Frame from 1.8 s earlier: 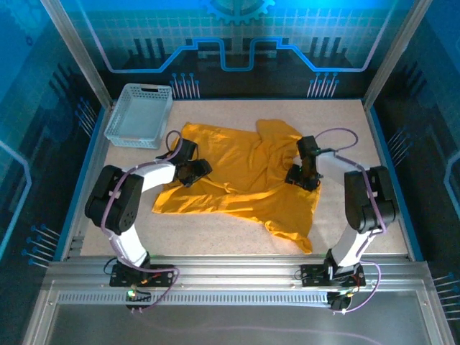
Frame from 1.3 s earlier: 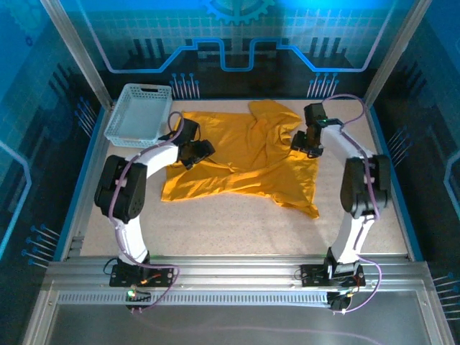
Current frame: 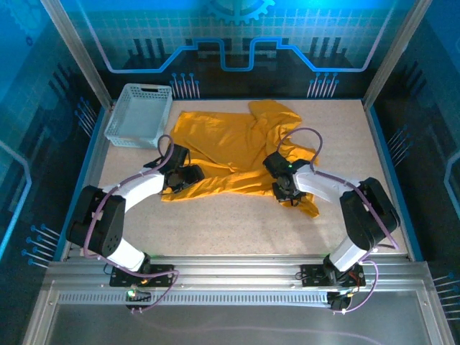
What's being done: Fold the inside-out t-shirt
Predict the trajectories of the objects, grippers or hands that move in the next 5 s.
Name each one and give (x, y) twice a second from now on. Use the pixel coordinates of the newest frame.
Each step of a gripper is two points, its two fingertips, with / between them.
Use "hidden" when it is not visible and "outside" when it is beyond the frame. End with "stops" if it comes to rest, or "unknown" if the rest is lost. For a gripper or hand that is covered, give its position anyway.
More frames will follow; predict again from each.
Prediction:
orange t-shirt: (243, 153) (243, 153) (244, 156) (245, 159) (245, 160) (245, 160) (246, 165) stops
robot's left gripper: (185, 185)/(199, 177) (183, 185)/(197, 177) (178, 189)/(192, 180) (176, 186)/(189, 176) (175, 185)/(188, 176) (175, 185)/(189, 176) (173, 184)/(186, 174) (170, 181)/(185, 172) (224, 204)/(240, 212) (254, 226)/(264, 238) (271, 219)/(281, 233)
robot's right gripper: (287, 195)/(292, 194) (287, 198)/(294, 197) (295, 204)/(295, 203) (296, 233)/(301, 232) (287, 230)/(296, 229) (285, 222)/(290, 221) (287, 236)/(287, 236) (278, 239)/(288, 236) (292, 218)/(300, 220) (288, 200)/(295, 203) (286, 187)/(295, 190)

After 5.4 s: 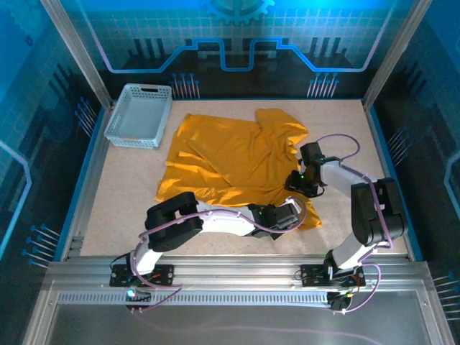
robot's left gripper: (274, 213)/(281, 223) (262, 193)/(271, 200) (273, 203)/(280, 213) (283, 197)/(290, 207) (269, 198)/(276, 208) (274, 196)/(282, 207) (273, 199)/(278, 206) (274, 204)/(275, 206) (261, 229)/(267, 237) (256, 224)/(262, 231) (256, 230)/(264, 240)
robot's right gripper: (288, 188)/(297, 192) (294, 191)/(303, 194) (302, 197)/(312, 200) (304, 201)/(314, 205) (312, 194)/(323, 200) (314, 194)/(325, 200) (314, 194)/(325, 201) (313, 195)/(324, 201) (292, 203)/(304, 207) (293, 204)/(306, 208) (290, 223)/(303, 226)

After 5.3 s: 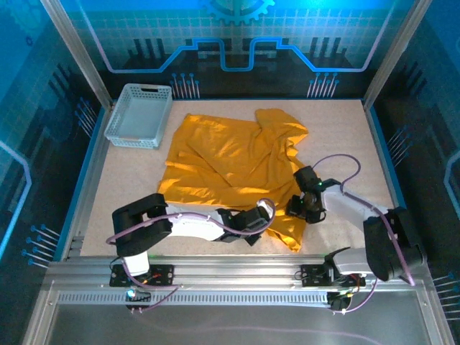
robot's left gripper: (255, 225)/(259, 228) (260, 223)/(263, 225) (266, 227)/(272, 234) (275, 221)/(281, 228) (273, 222)/(274, 223) (275, 223)/(275, 224) (268, 226)/(275, 235) (275, 228)/(280, 236) (279, 227)/(285, 236) (274, 229)/(276, 232) (278, 237)/(281, 240)
robot's right gripper: (290, 214)/(303, 218) (291, 182)/(302, 186) (300, 193)/(313, 197) (306, 213)/(320, 218) (308, 221)/(315, 224) (315, 213)/(315, 213) (318, 210)/(319, 211) (318, 211)/(320, 212) (318, 211)/(320, 212) (319, 211)/(320, 212) (321, 211)/(324, 212)

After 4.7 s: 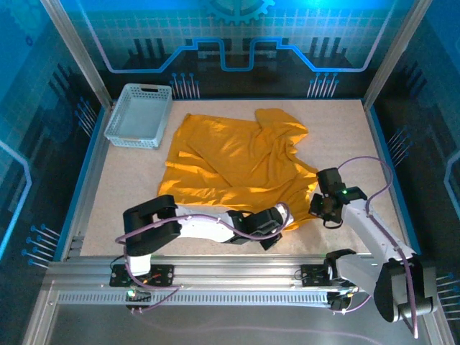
orange t-shirt: (244, 167) (244, 167) (245, 167) (245, 167) (240, 155) (238, 151) stops
robot's left gripper: (276, 231)/(277, 233) (271, 240)/(277, 250) (248, 207)/(262, 216) (221, 193)/(237, 195) (216, 179)/(235, 178) (251, 165)/(268, 170) (260, 170)/(274, 174) stops
robot's right gripper: (319, 211)/(321, 212) (321, 212)/(327, 215) (305, 210)/(315, 213) (294, 196)/(304, 199) (288, 163)/(297, 166) (283, 198)/(291, 199) (273, 206)/(279, 208) (270, 206)/(277, 207) (269, 200)/(275, 201) (268, 199)/(275, 200) (271, 198)/(272, 198)

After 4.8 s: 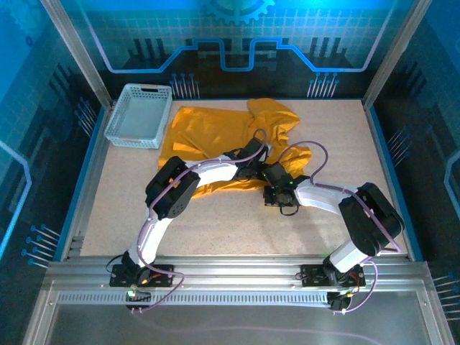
orange t-shirt: (238, 151) (238, 151) (239, 153) (240, 156) (240, 156) (239, 156) (240, 156) (241, 158) (241, 160) stops
robot's left gripper: (260, 171)/(273, 174) (260, 171)/(273, 174) (259, 171)/(273, 174) (259, 170)/(273, 174) (259, 171)/(273, 174) (251, 169)/(269, 172) (185, 185)/(202, 179) (178, 194)/(192, 184) (179, 194)/(195, 185) (181, 187)/(196, 177) (187, 205)/(203, 197)
robot's right gripper: (269, 198)/(273, 199) (269, 196)/(270, 196) (265, 212)/(265, 212) (265, 217)/(273, 216) (268, 221)/(277, 221) (277, 206)/(289, 207) (276, 188)/(287, 191) (297, 197)/(308, 202) (303, 184)/(314, 189) (277, 183)/(288, 186) (308, 196)/(320, 203)

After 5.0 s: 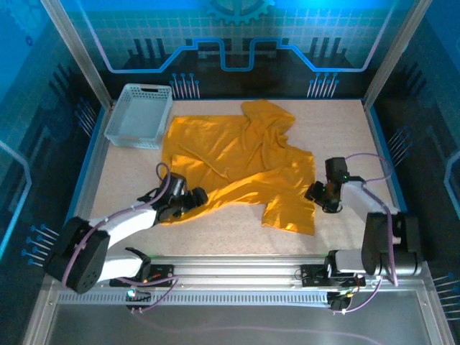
orange t-shirt: (242, 163) (240, 169) (244, 170) (249, 185) (250, 185) (250, 185) (250, 185) (251, 185) (252, 186) (254, 189) (256, 192)
robot's left gripper: (187, 206)/(203, 197) (183, 174)/(199, 164) (196, 184)/(212, 176) (209, 210)/(227, 204) (171, 158)/(186, 147) (166, 162)/(177, 156) (168, 161)/(175, 157) (166, 162)/(172, 159) (169, 161)/(170, 161) (173, 156)/(173, 156) (175, 159)/(175, 159)
robot's right gripper: (309, 197)/(320, 204) (280, 165)/(293, 169) (287, 178)/(300, 183) (315, 180)/(328, 188) (265, 139)/(278, 141) (263, 142)/(276, 144) (269, 149)/(281, 151) (273, 152)/(286, 155) (281, 155)/(293, 159) (305, 178)/(318, 185) (297, 133)/(309, 138)

